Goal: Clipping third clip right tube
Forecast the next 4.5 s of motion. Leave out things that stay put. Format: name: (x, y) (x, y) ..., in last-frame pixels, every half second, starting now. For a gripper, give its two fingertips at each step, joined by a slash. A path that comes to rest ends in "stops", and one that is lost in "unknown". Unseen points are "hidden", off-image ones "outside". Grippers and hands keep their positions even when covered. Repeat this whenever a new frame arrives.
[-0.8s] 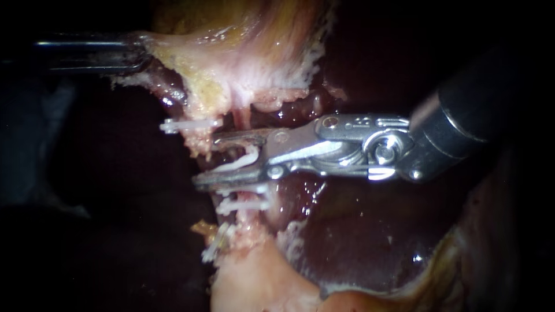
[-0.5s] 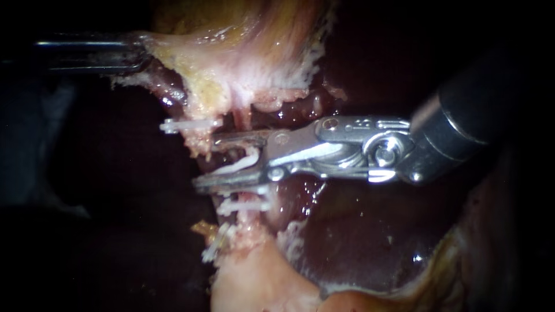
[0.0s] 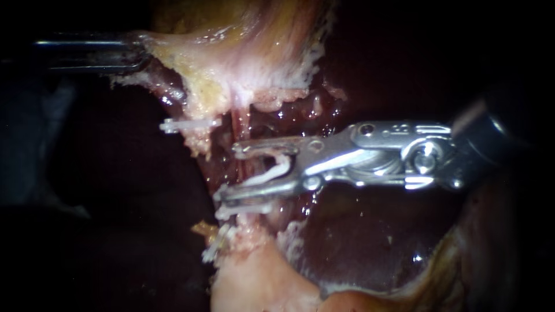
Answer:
white surgical clip: (260, 166) (281, 157) (284, 149) (257, 149) (234, 154) (228, 157) (226, 161) (224, 159) (222, 157) (220, 156)
right clip applier: (233, 149)/(219, 196) (251, 139)/(241, 186) (255, 131)/(247, 178) (233, 131)/(221, 176) (212, 136)/(197, 179) (203, 140)/(190, 185) (194, 145)/(185, 189) (190, 147)/(183, 179) (186, 149)/(180, 170) (184, 150)/(179, 165)

